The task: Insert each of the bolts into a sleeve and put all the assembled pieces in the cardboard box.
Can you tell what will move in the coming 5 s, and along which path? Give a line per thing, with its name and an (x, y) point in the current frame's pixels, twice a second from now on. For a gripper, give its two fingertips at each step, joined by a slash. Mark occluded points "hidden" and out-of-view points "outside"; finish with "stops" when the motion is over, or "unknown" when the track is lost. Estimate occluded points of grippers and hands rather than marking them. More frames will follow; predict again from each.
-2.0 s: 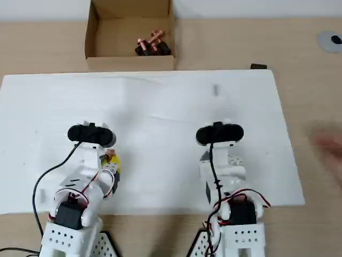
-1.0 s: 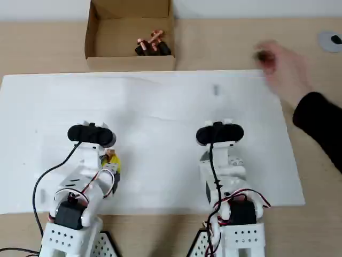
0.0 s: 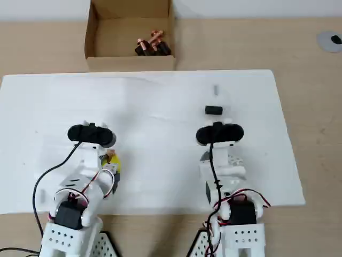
right gripper: (212, 146)/(219, 146) (212, 146)/(219, 146) (216, 144)/(224, 144) (237, 139)/(247, 139) (223, 119)/(236, 112) (220, 108)/(231, 95) (220, 110)/(228, 95) (219, 114)/(225, 98) (218, 119)/(222, 101) (217, 122)/(220, 104) (216, 125)/(219, 107)

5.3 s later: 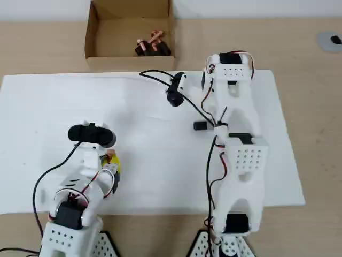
black sleeve: (202, 125) hidden hidden hidden (200, 109) (200, 111) (201, 112) (201, 114) hidden hidden (200, 120)
right gripper: (215, 126)/(218, 108) (208, 132)/(212, 114) (205, 121)/(208, 104) (202, 119)/(205, 102) (203, 116)/(206, 104) (203, 116)/(206, 106) (203, 116)/(206, 107) (203, 117)/(206, 108) (204, 123)/(207, 111) (205, 126)/(208, 112) (203, 121)/(207, 106)

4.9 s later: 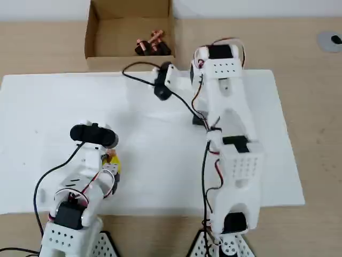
black sleeve: (200, 120) (200, 120) (200, 120) (200, 120) hidden hidden hidden hidden (235, 100) (228, 100) (220, 102)
copper bolt: (111, 154) (111, 154) (111, 154) (111, 154) (111, 154) (108, 142) (103, 117) (107, 97) (157, 89) (197, 81) (213, 78)
left gripper: (108, 155)/(115, 154) (108, 155)/(115, 154) (108, 155)/(115, 154) (108, 155)/(115, 154) (108, 155)/(115, 154) (104, 143)/(113, 142) (95, 116)/(108, 115) (93, 90)/(110, 91) (145, 77)/(162, 82) (188, 69)/(205, 78) (206, 66)/(222, 76)
right gripper: (203, 117)/(207, 103) (204, 129)/(207, 115) (203, 129)/(206, 115) (203, 126)/(205, 116) (204, 121)/(207, 112) (211, 96)/(217, 88) (217, 88)/(227, 81) (227, 138)/(237, 134) (227, 112)/(240, 111) (221, 99)/(235, 97) (213, 101)/(227, 97)

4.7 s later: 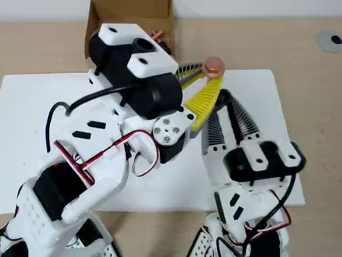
black sleeve: (223, 100) (218, 103) (219, 104) (219, 104) (208, 106) (198, 109) (188, 113) (184, 116) stops
copper bolt: (213, 78) (213, 78) (219, 85) (219, 87) (190, 83) (158, 85) (135, 94) (135, 96) (140, 96) (169, 94) (174, 96)
left gripper: (205, 65)/(222, 76) (206, 66)/(223, 77) (213, 71)/(230, 85) (214, 74)/(230, 88) (182, 70)/(198, 82) (148, 74)/(165, 83) (122, 84)/(141, 91) (122, 86)/(141, 93) (130, 86)/(146, 94) (161, 84)/(176, 91) (166, 86)/(181, 94)
right gripper: (216, 99)/(230, 95) (211, 102)/(224, 99) (212, 103)/(226, 100) (212, 104)/(226, 101) (201, 106)/(215, 102) (191, 109)/(206, 104) (181, 114)/(195, 108) (178, 117)/(191, 112) stops

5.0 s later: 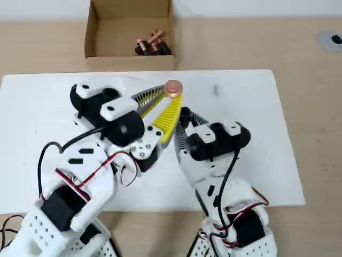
copper bolt: (174, 96) (184, 104) (184, 101) (178, 95) (178, 98) (179, 98) (180, 99) (182, 100) (183, 102) (183, 103) (189, 97)
left gripper: (166, 86)/(181, 94) (178, 96)/(193, 105) (180, 92)/(193, 103) (170, 85)/(185, 94) (171, 88)/(185, 96) (172, 89)/(186, 97) (173, 89)/(187, 97) (175, 91)/(189, 100) (177, 92)/(191, 101) (177, 94)/(191, 103) (181, 96)/(192, 104)

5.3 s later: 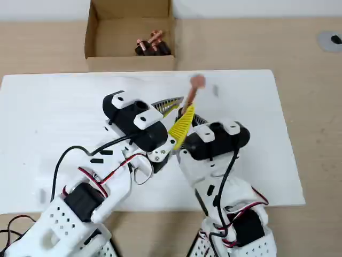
black sleeve: (184, 117) (184, 117) (184, 117) (184, 116) (182, 112) (182, 107) (179, 85) (176, 64) hidden hidden hidden
copper bolt: (192, 93) (187, 92) (183, 93) (188, 96) (183, 107) (182, 102) (179, 79) (176, 57) hidden hidden hidden
left gripper: (183, 97)/(193, 104) (183, 97)/(194, 104) (163, 97)/(181, 104) (141, 89)/(159, 95) (137, 88)/(155, 95) (114, 92)/(131, 96) (87, 108)/(105, 109) (61, 124)/(78, 123) (56, 130)/(74, 128) (57, 133)/(74, 131) (57, 141)/(74, 139)
right gripper: (177, 117)/(191, 113) (177, 117)/(190, 113) (177, 117)/(190, 113) (177, 116)/(190, 111) (175, 110)/(191, 105) (175, 105)/(190, 100) (171, 83)/(188, 78) (167, 61)/(185, 56) (158, 46)/(174, 42) (148, 34)/(161, 29) (143, 25)/(155, 21)

